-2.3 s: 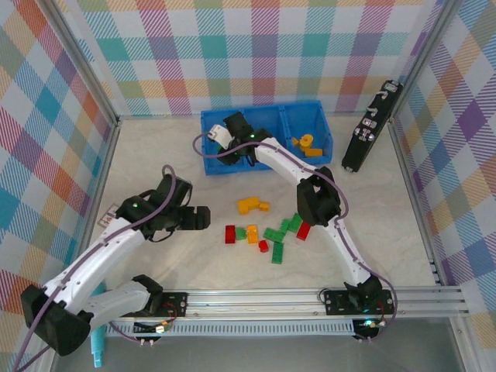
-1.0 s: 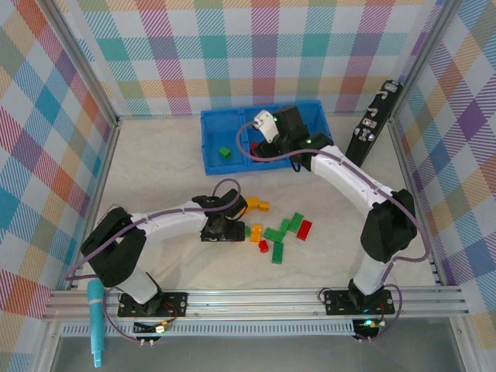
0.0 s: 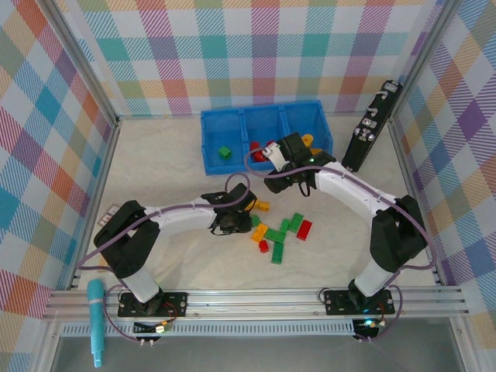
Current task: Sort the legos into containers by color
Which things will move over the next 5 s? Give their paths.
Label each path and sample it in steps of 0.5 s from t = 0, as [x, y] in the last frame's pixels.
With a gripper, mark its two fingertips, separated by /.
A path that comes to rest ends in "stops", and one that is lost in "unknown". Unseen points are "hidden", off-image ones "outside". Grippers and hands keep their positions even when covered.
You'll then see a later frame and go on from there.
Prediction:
red rectangular brick: hidden hidden [225, 234] [224, 234] [224, 226] [222, 206] hidden hidden hidden hidden hidden
square green brick: [255, 220] [261, 217] [268, 214] stops
robot's left gripper: [241, 227]/[246, 227] [218, 233]/[225, 233] [214, 228]/[233, 230] [221, 234]/[235, 237] [219, 232]/[227, 233] [226, 167]/[234, 168] [253, 116]/[260, 116] [260, 130]/[268, 130] [259, 132]/[275, 132] [253, 139]/[271, 146] [254, 193]/[271, 200]
robot's right gripper: [271, 182]/[285, 170] [271, 182]/[286, 170] [271, 182]/[286, 170] [268, 189]/[282, 177] [265, 204]/[275, 192] [263, 205]/[274, 193] [268, 200]/[283, 190] [275, 212]/[294, 211] [286, 214]/[306, 216] [303, 208]/[326, 213] [311, 208]/[334, 213]

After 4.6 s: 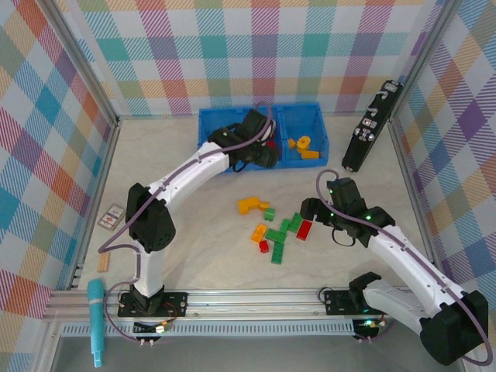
square green brick: [269, 214] [269, 214] [269, 214] hidden hidden hidden hidden hidden [217, 159] [211, 157] [211, 157]
robot's left gripper: [253, 150]/[272, 157] [256, 195]/[272, 201] [257, 211]/[273, 215] [263, 218]/[278, 222] [263, 219]/[272, 222] [258, 215]/[265, 217] [230, 162]/[237, 163] [218, 147]/[225, 148] [211, 148]/[227, 151] [208, 138]/[225, 141] [206, 139]/[223, 142]
robot's right gripper: [306, 208]/[329, 213] [311, 208]/[334, 213] [311, 209]/[334, 214] [311, 209]/[334, 215] [310, 209]/[334, 215] [310, 211]/[333, 216] [305, 219]/[325, 227] [303, 224]/[321, 233] [303, 226]/[321, 234] [301, 225]/[317, 232] [308, 226]/[317, 229]

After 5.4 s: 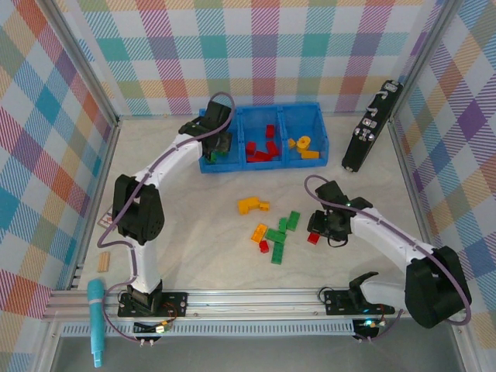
red rectangular brick: [315, 235] [315, 235] [315, 233] hidden hidden [265, 150] stops
robot's left gripper: [204, 137]/[222, 140] [204, 134]/[222, 137] [189, 132]/[210, 134] [184, 171]/[204, 173] [187, 196]/[207, 198] [196, 201]/[216, 201] [202, 198]/[222, 198] [209, 194]/[228, 194] [220, 197]/[238, 197] [214, 194]/[233, 195] [212, 196]/[232, 197]
robot's right gripper: [314, 229]/[327, 233] [306, 230]/[323, 236] [311, 232]/[319, 234] [285, 144]/[293, 143] [264, 133]/[271, 132] [258, 143]/[268, 139] [269, 158]/[282, 155] [273, 200]/[287, 199] [266, 204]/[280, 202] [261, 207]/[272, 197] [258, 210]/[265, 202]

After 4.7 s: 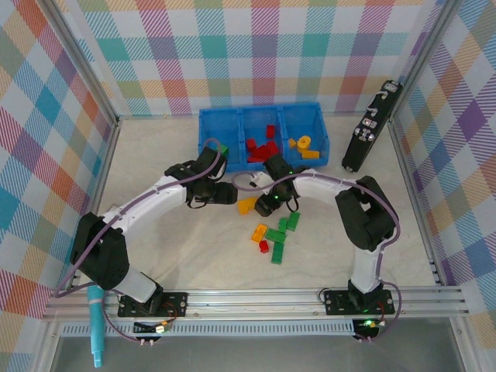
small yellow brick: hidden hidden [267, 208] [281, 172] [297, 138] [300, 141] [302, 143] stops
square yellow brick: [253, 202] [252, 198] [251, 192] [251, 192] hidden hidden hidden hidden hidden [251, 192] [251, 192]
robot's left gripper: [212, 196]/[232, 197] [212, 196]/[231, 197] [212, 197]/[231, 198] [215, 195]/[235, 197] [250, 203]/[270, 206] [273, 212]/[292, 215] [277, 223]/[289, 225] [277, 226]/[283, 227] [248, 173]/[254, 174] [218, 133]/[224, 134] [213, 129]/[218, 129]
robot's right gripper: [260, 210]/[269, 200] [256, 202]/[259, 199] [260, 205]/[263, 202] [276, 168]/[278, 166] [293, 129]/[295, 128] [298, 134]/[305, 131] [294, 132]/[304, 129] [298, 126]/[307, 123] [304, 144]/[315, 141] [308, 147]/[319, 145] [309, 150]/[320, 148]

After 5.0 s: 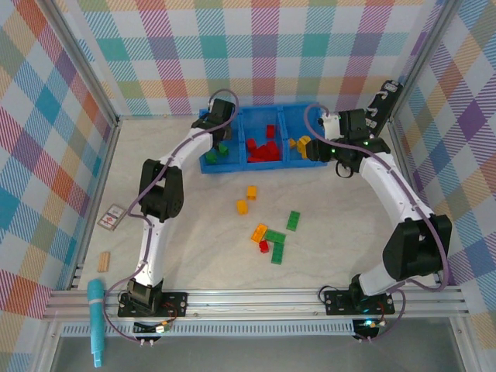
robot's left gripper: [213, 129]/[218, 129] [209, 124]/[222, 125] [258, 177]/[272, 181] [277, 213]/[294, 218] [281, 218]/[297, 223] [286, 220]/[298, 225] [281, 221]/[288, 224] [244, 160]/[251, 161] [229, 129]/[236, 129] [214, 130]/[222, 129] [211, 135]/[227, 135]
robot's right gripper: [309, 150]/[320, 148] [308, 149]/[319, 147] [308, 140]/[321, 138] [307, 135]/[321, 133] [308, 135]/[321, 133] [307, 138]/[320, 137] [308, 142]/[322, 141] [306, 163]/[320, 163] [287, 208]/[301, 212] [280, 231]/[296, 234] [275, 245]/[291, 247]

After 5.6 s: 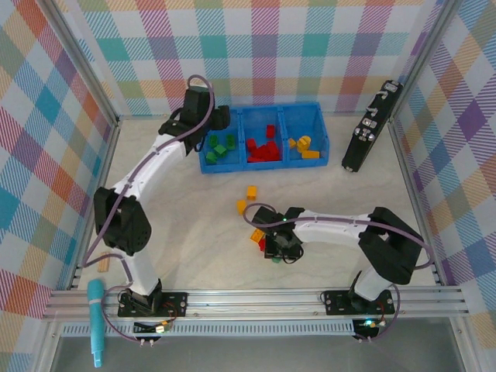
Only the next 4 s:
long green brick: [277, 253] hidden hidden hidden hidden hidden [222, 153] stops
robot's left gripper: [201, 113]/[222, 112] [190, 130]/[213, 130] [155, 144]/[183, 142] [139, 155]/[172, 155] [143, 166]/[174, 168] [155, 178]/[183, 181] [199, 190]/[220, 207] [260, 211]/[267, 233] [276, 226]/[278, 249]
robot's right gripper: [272, 255]/[285, 256] [285, 246]/[291, 246] [276, 157]/[283, 155] [236, 127]/[241, 124] [227, 136]/[232, 132] [223, 141]/[228, 135] [220, 134]/[229, 121] [274, 134]/[296, 117] [298, 173]/[324, 159]

